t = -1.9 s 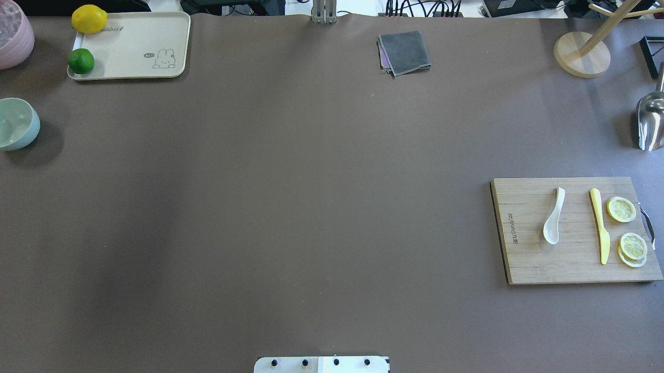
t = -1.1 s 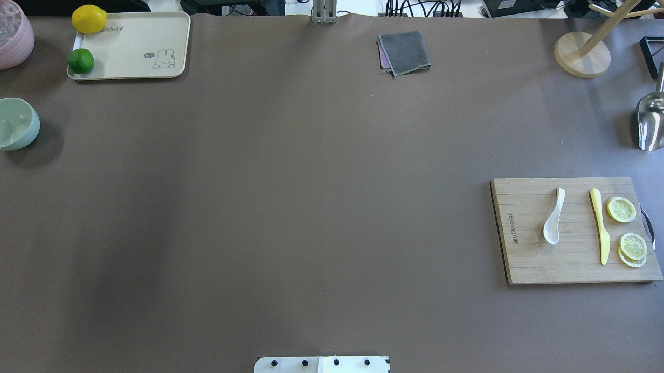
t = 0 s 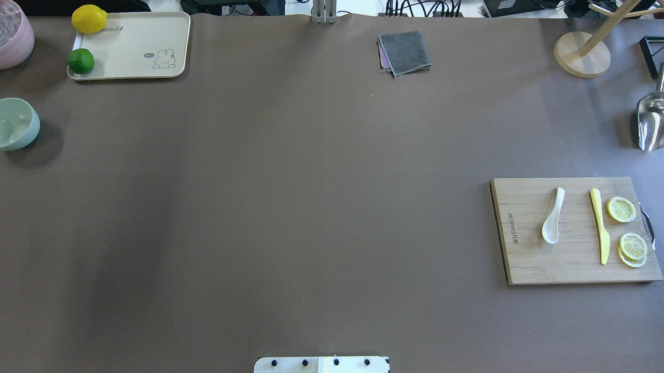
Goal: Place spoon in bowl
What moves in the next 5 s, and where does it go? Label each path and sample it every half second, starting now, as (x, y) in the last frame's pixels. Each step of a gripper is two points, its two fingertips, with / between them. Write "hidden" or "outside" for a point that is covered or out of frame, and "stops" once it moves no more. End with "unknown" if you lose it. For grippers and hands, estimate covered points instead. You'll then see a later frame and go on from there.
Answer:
light green bowl: (10, 124) (10, 124) (10, 124) (10, 124) (10, 124) (10, 124) (6, 129) (22, 126) (62, 94) (143, 82) (244, 136)
robot's left gripper: outside outside outside outside outside outside outside outside (31, 91)/(32, 90) (124, 97)/(126, 96) (235, 157)/(237, 156)
robot's right gripper: outside outside outside outside outside outside outside outside outside outside (642, 124)/outside

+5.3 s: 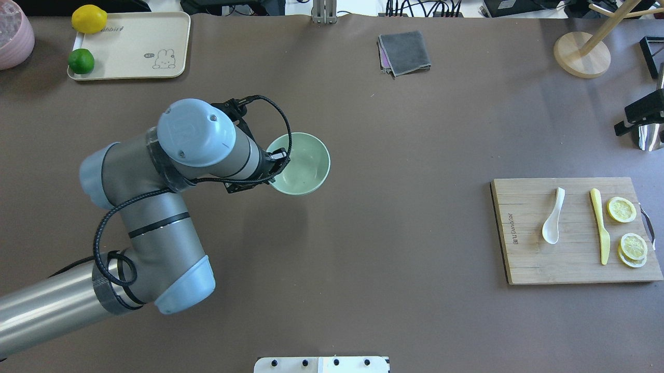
light green bowl: (298, 164) (319, 182) (317, 187) stops
white soup spoon: (553, 218) (553, 218) (553, 218) (553, 218) (553, 218) (553, 218) (553, 218) (555, 218) (551, 212) (499, 175) (415, 144)
robot's left gripper: (269, 179)/(271, 178) (292, 198)/(293, 197) (285, 195)/(297, 189) (265, 170)/(304, 153) (240, 133)/(282, 117) (235, 130)/(278, 114) (235, 130)/(278, 115) (235, 130)/(277, 114) (231, 129)/(273, 115) (174, 100)/(219, 92) (74, 63)/(122, 62)
robot's right gripper: (614, 133)/(655, 139) (574, 144)/(615, 151) (566, 156)/(606, 162) (560, 174)/(600, 179) (553, 188)/(594, 193) (537, 200)/(575, 203) (535, 200)/(572, 203) (546, 204)/(559, 205) (544, 194)/(551, 195) (495, 151)/(502, 152) (408, 121)/(415, 122)

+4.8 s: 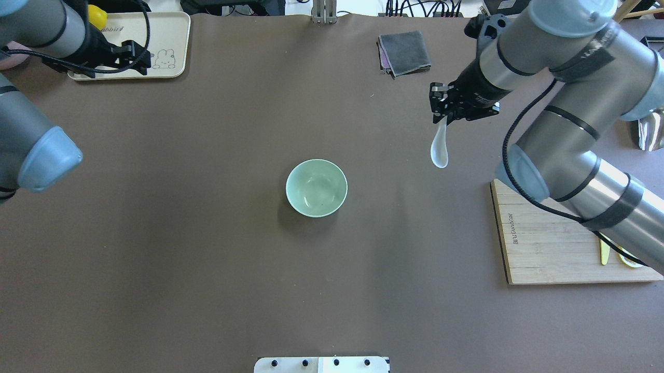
white soup spoon: (440, 143) (365, 150) (325, 173) (316, 186) (312, 182) stops
robot's left gripper: (96, 72)/(144, 70) (65, 63)/(109, 63) (59, 69)/(101, 69) (54, 72)/(97, 72) (52, 74)/(95, 74) (52, 75)/(94, 75) (53, 74)/(95, 74) (35, 81)/(78, 80) outside outside outside
robot's right gripper: (436, 122)/(444, 124) (359, 126)/(367, 128) (324, 148)/(332, 150) (315, 166)/(322, 167) (308, 160)/(315, 161) (308, 159)/(316, 160) (300, 143)/(330, 147) (385, 106)/(424, 107) (536, 90)/(573, 80) (630, 111)/outside outside

